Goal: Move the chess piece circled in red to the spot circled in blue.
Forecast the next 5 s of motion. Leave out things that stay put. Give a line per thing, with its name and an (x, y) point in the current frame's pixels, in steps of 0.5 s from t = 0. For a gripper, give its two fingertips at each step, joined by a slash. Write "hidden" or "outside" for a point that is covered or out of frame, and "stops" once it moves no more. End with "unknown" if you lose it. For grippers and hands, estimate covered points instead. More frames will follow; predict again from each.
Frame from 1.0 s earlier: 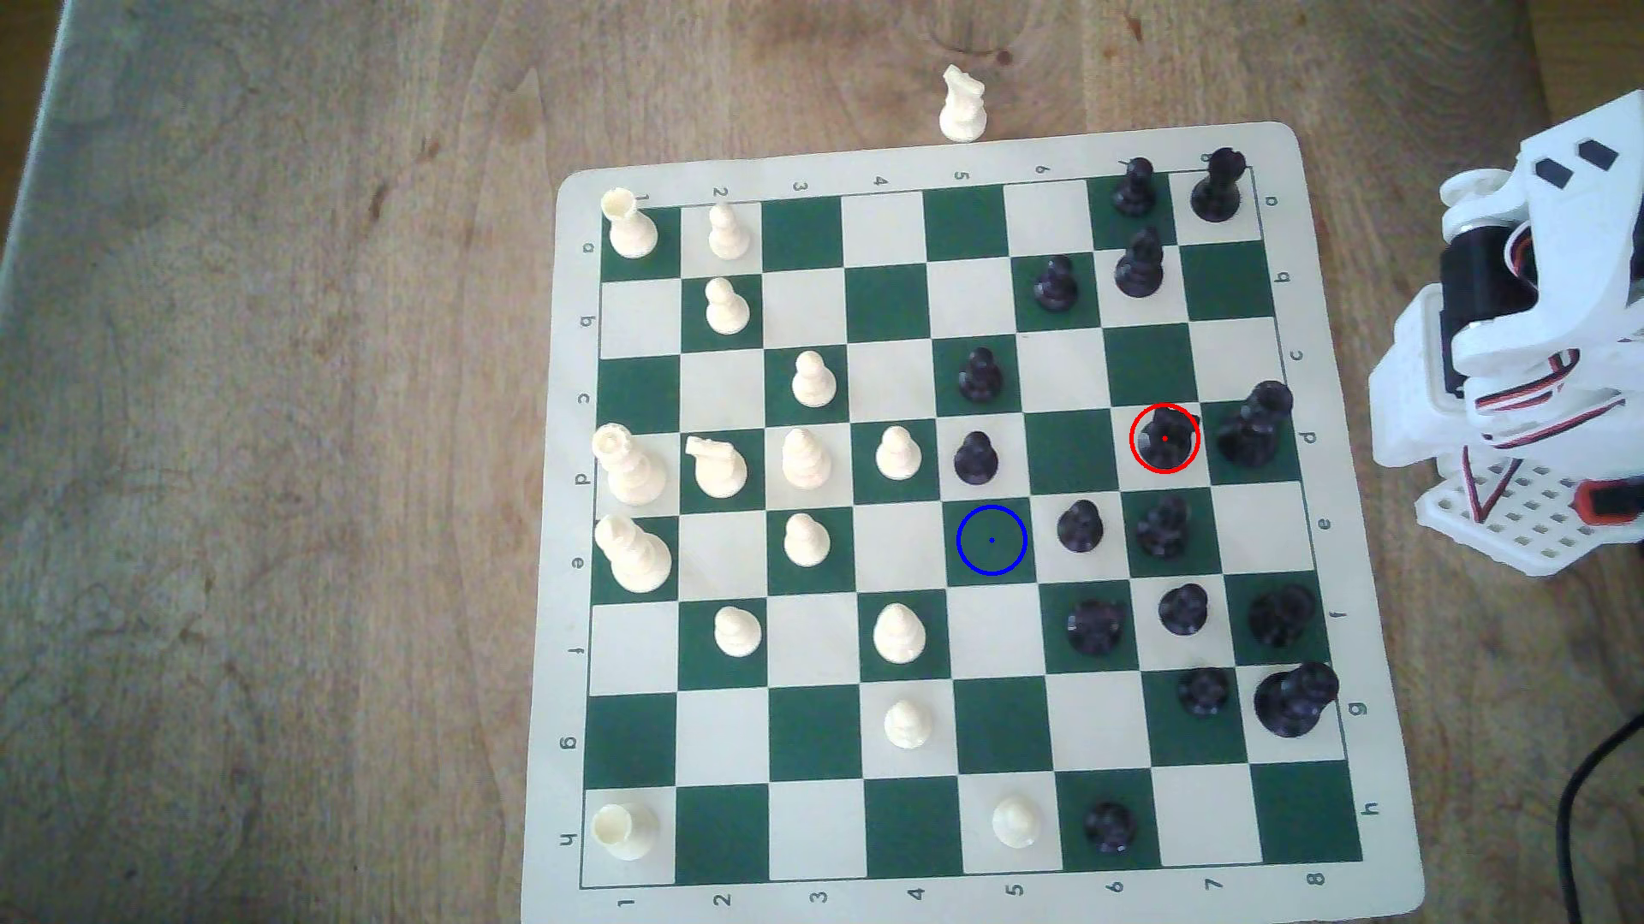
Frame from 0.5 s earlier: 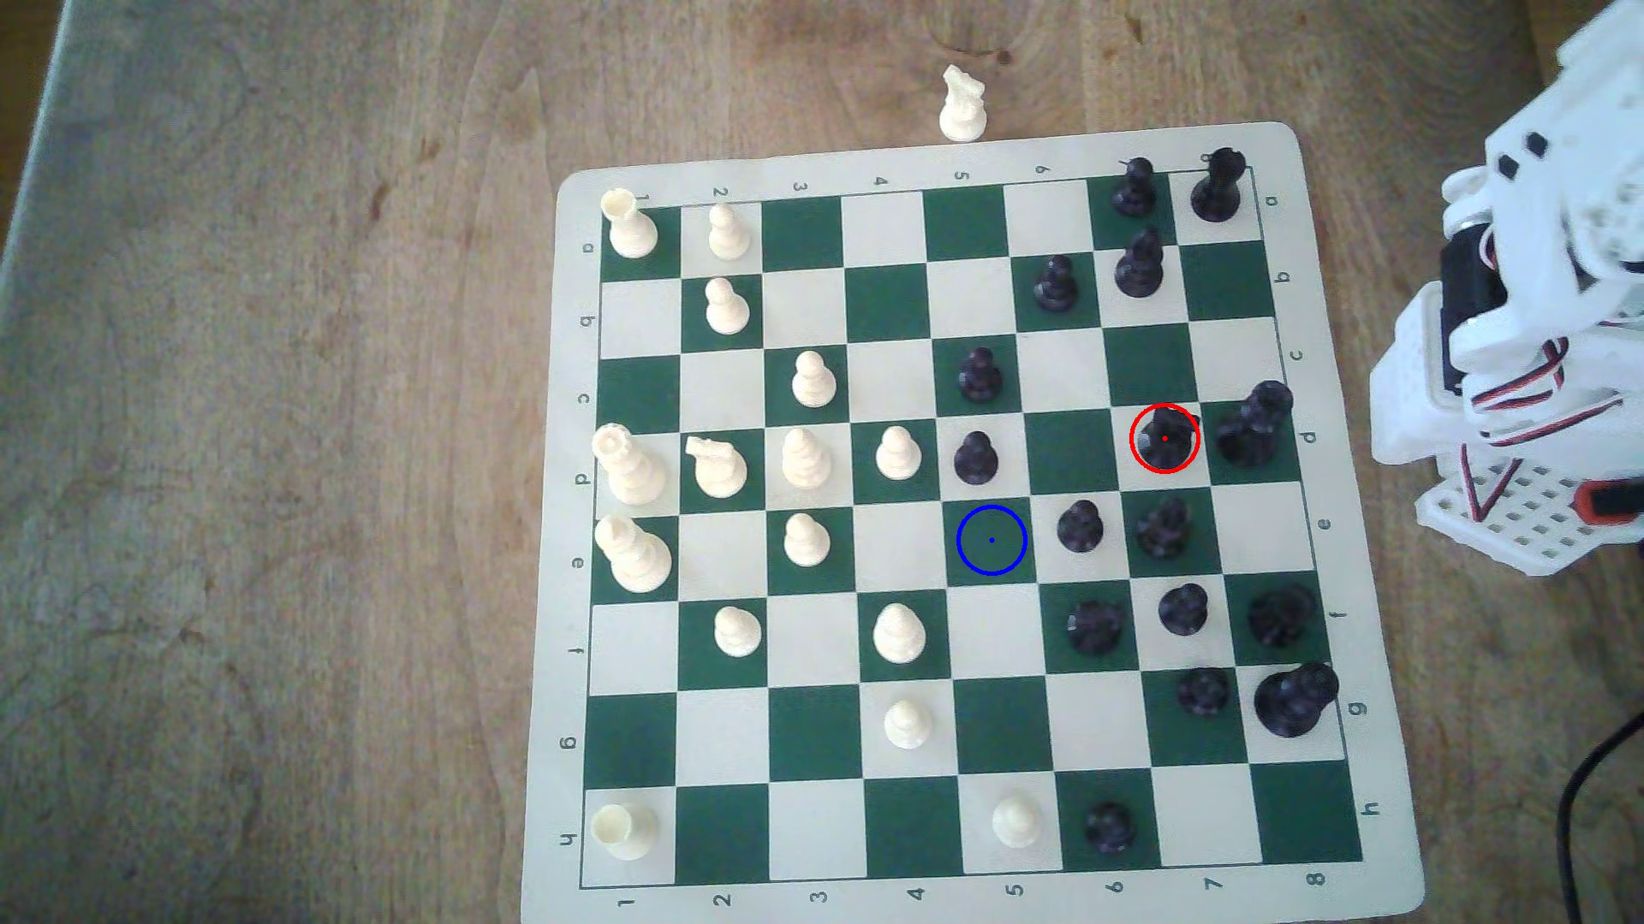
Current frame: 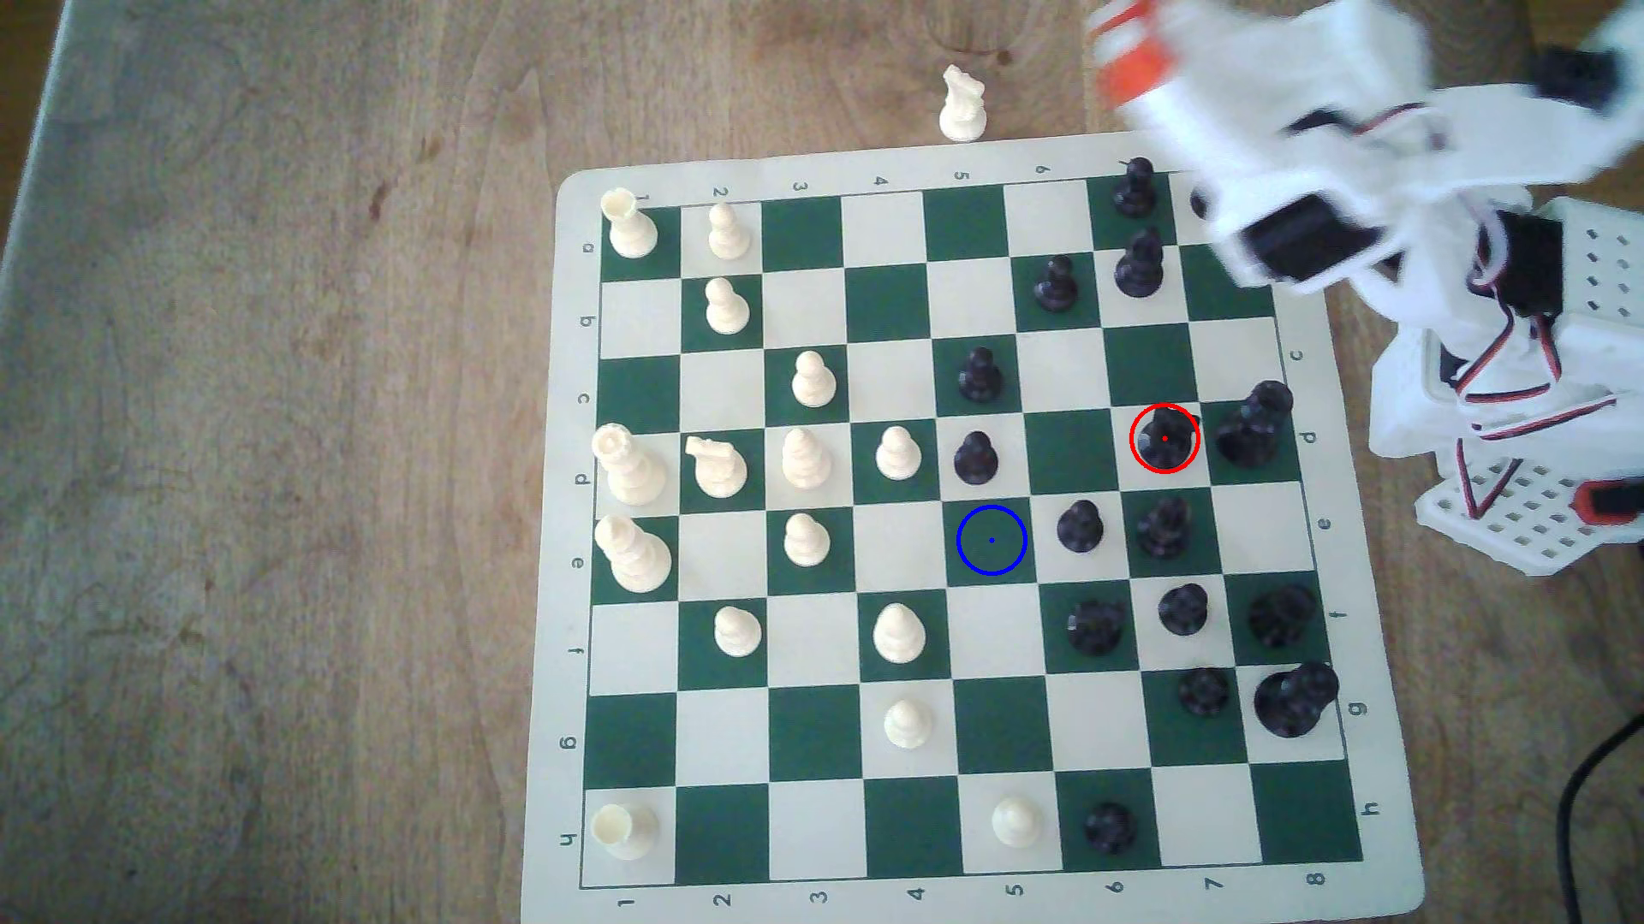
gripper: (1102, 21)/(1102, 22) (1054, 233)/(1054, 233) (1169, 315)/(1169, 316) (1191, 361)/(1188, 392) (1179, 383)/(1176, 416) (1171, 395)/(1170, 430) (1160, 402)/(1159, 435) (1150, 409)/(1149, 436) (1158, 415)/(1158, 421) (1119, 399)/(1119, 406) (1008, 466)/(1008, 473)

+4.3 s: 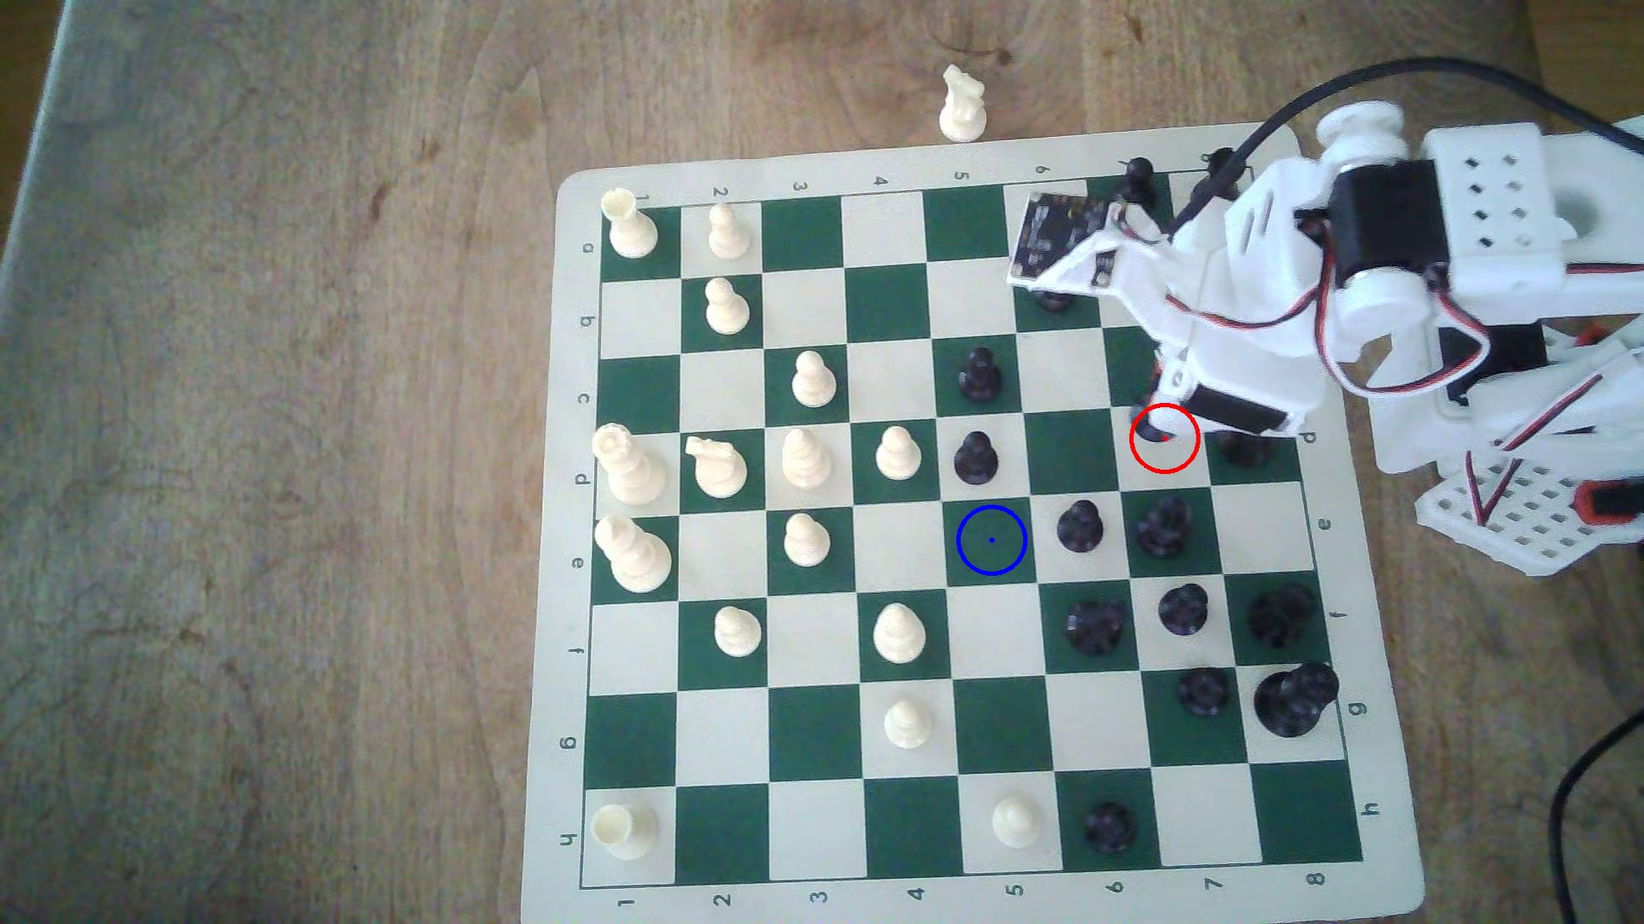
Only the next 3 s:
black chess knight: (1164, 413) hidden hidden hidden hidden hidden (991, 539)
gripper: (1152, 397)/(1152, 403) (1042, 437)/(1043, 444) (997, 517)/(998, 524) (976, 532)/(977, 538) (972, 536)/(973, 543) (953, 512)/(960, 560) (1017, 491)/(1026, 540)

